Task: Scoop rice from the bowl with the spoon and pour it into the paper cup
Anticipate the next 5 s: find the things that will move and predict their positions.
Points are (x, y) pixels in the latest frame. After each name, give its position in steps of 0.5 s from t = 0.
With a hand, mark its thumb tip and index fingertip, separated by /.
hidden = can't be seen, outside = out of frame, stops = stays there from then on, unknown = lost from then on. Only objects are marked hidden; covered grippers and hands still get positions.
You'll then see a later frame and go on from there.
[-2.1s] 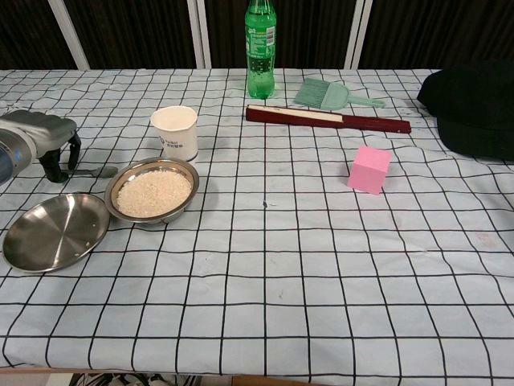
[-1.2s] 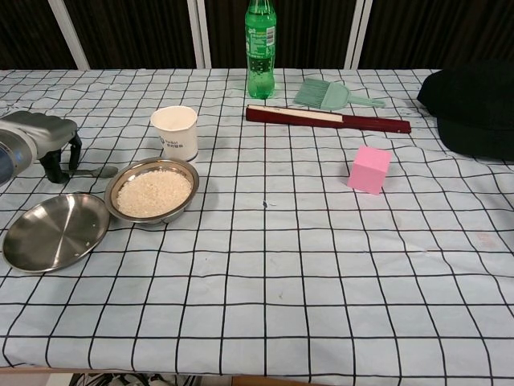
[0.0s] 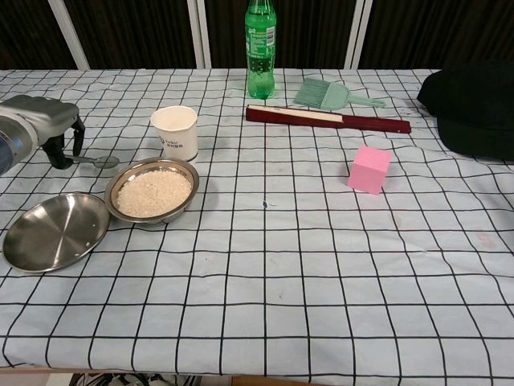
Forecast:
metal spoon: (93, 161) (100, 119) (111, 119) (130, 131) (138, 142) (140, 154) (144, 163) (149, 167) (146, 165) (151, 166) (153, 171)
grey five-fingered robot hand: (66, 164)/(76, 157) (72, 120)/(83, 111) (82, 109)/(96, 102) (107, 112)/(123, 106) (122, 122)/(137, 117) (129, 136)/(144, 131) (134, 146)/(149, 140) (138, 150)/(154, 143) (136, 147)/(151, 140) (141, 149)/(156, 142) (143, 156)/(158, 149)

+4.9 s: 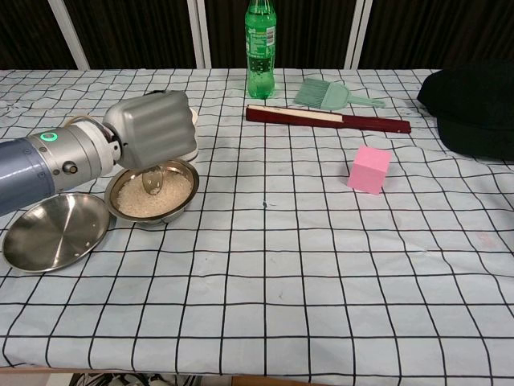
metal spoon: (151, 169) (157, 179) (158, 184) (153, 184) (148, 183) (148, 183) (151, 177) (146, 157) (136, 128) (131, 97) (141, 87)
grey five-fingered robot hand: (141, 153)/(157, 146) (148, 164)/(163, 157) (150, 172)/(165, 165) (141, 170)/(157, 162) (133, 166)/(149, 160) (130, 166)/(145, 159) (129, 161)/(145, 154) (118, 143)/(136, 135) (106, 116)/(123, 105) (100, 86)/(116, 76) (112, 77)/(126, 67)

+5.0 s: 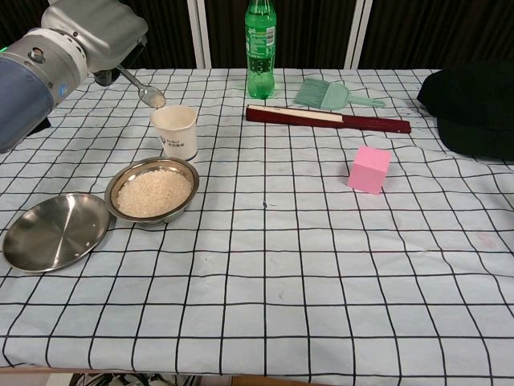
metal spoon: (141, 87) (138, 84) (152, 90) (169, 97) (177, 103) (176, 99) (168, 92) (152, 85) (80, 158) (65, 197) (62, 214)
grey five-fingered robot hand: (112, 77)/(126, 67) (110, 72)/(125, 63) (131, 75)/(145, 67) (156, 79)/(169, 73) (170, 85)/(184, 79) (170, 83)/(184, 76) (158, 74)/(173, 68) (128, 67)/(145, 60) (54, 141)/(73, 133) (38, 183)/(57, 174) (33, 202)/(53, 190)

